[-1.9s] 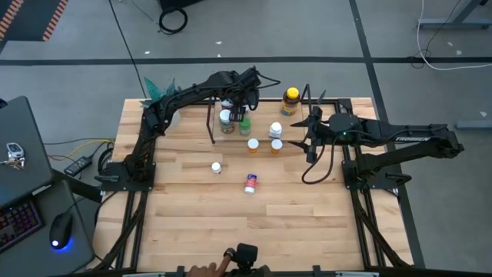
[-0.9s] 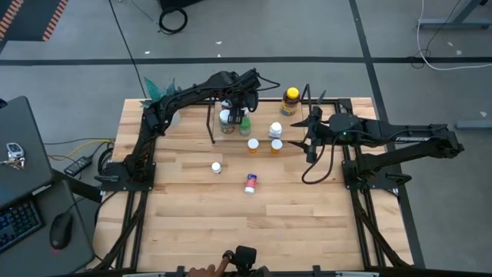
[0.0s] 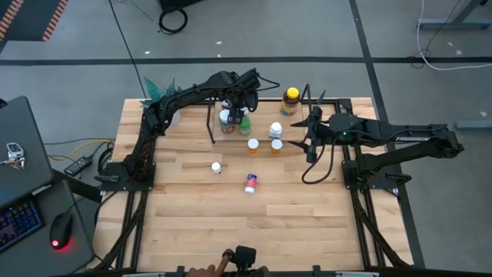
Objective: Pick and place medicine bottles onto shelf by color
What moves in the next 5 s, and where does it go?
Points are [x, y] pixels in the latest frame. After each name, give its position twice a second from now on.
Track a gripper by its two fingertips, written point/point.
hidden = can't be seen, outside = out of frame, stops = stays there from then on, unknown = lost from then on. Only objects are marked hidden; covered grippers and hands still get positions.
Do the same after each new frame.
robot's left gripper: [242, 101]/[241, 114] [242, 101]/[241, 112] [251, 96]/[250, 106] [251, 115]/[250, 122] [237, 138]/[237, 144] [227, 148]/[226, 154] [217, 153]/[217, 159] [212, 159]/[212, 165] [208, 163]/[209, 169] [212, 158]/[213, 163] [212, 157]/[213, 164]
robot's right gripper: [288, 141]/[291, 126] [288, 141]/[291, 126] [289, 142]/[291, 127] [287, 146]/[289, 131] [279, 148]/[281, 133] [264, 148]/[265, 133] [244, 152]/[244, 138] [232, 159]/[230, 144] [238, 170]/[236, 156] [233, 170]/[232, 155] [238, 194]/[235, 179]

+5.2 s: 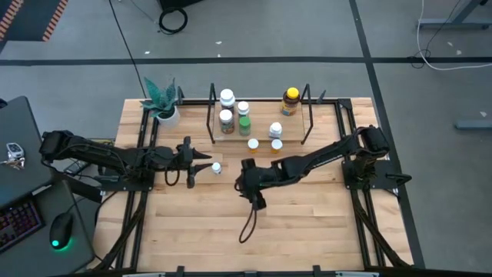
robot's left gripper: [213, 157]/[213, 164] [212, 156]/[213, 163] [213, 153]/[213, 161] [213, 152]/[214, 160] [209, 153]/[210, 161] [202, 158]/[202, 165] stops
robot's right gripper: [240, 195]/[236, 181] [245, 194]/[245, 179] [243, 195]/[246, 182] [231, 182]/[234, 168] [219, 180]/[221, 167] [213, 172]/[215, 159] [211, 172]/[213, 159] [212, 170]/[214, 158] [213, 170]/[215, 160] [214, 169]/[215, 161] [219, 163]/[220, 154]

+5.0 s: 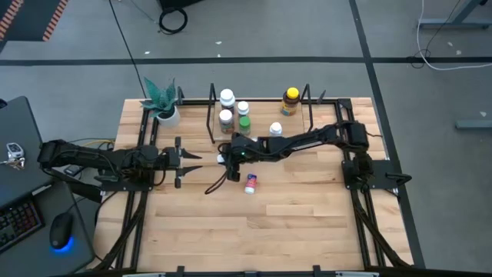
small white bottle: [221, 160] [231, 150] [246, 136] [255, 122] [261, 112] [265, 104] [260, 107] [260, 108] [259, 109] stops
robot's right gripper: [219, 163]/[220, 154] [229, 153]/[230, 144] [242, 138]/[244, 128] [253, 127]/[256, 119] [266, 110]/[271, 103] [259, 103]/[264, 97] [255, 105]/[260, 100] [260, 107]/[265, 102] [256, 106]/[261, 100] [253, 109]/[258, 103] [254, 110]/[259, 105]

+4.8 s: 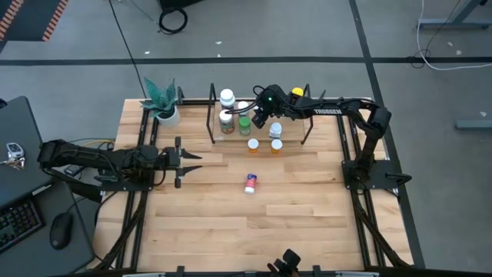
robot's right gripper: [254, 110]/[259, 105] [254, 111]/[260, 104] [250, 111]/[255, 104] [243, 137]/[246, 127] [239, 141]/[242, 131] [237, 145]/[240, 134] [252, 149]/[255, 136] [256, 149]/[260, 137] [252, 153]/[255, 140] [250, 151]/[253, 138] [250, 149]/[253, 137]

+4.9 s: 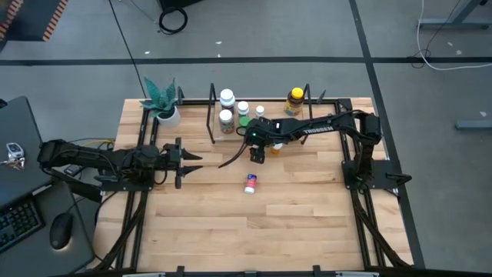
robot's right gripper: [250, 149]/[253, 137] [250, 149]/[253, 137] [251, 150]/[253, 139] [250, 149]/[252, 139] [250, 147]/[253, 137] [253, 139]/[256, 128] [257, 131]/[260, 121] [258, 132]/[262, 121] [259, 130]/[264, 117] [263, 133]/[269, 120] [268, 154]/[273, 141]

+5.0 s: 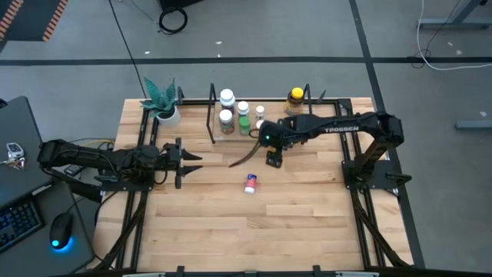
robot's right gripper: [268, 154]/[273, 141] [276, 155]/[283, 142] [273, 150]/[281, 137] [274, 151]/[283, 139] [273, 149]/[280, 139] [274, 152]/[280, 143] [281, 148]/[286, 138] [288, 129]/[294, 119] [277, 117]/[283, 109] [272, 118]/[279, 110] [272, 119]/[279, 111]

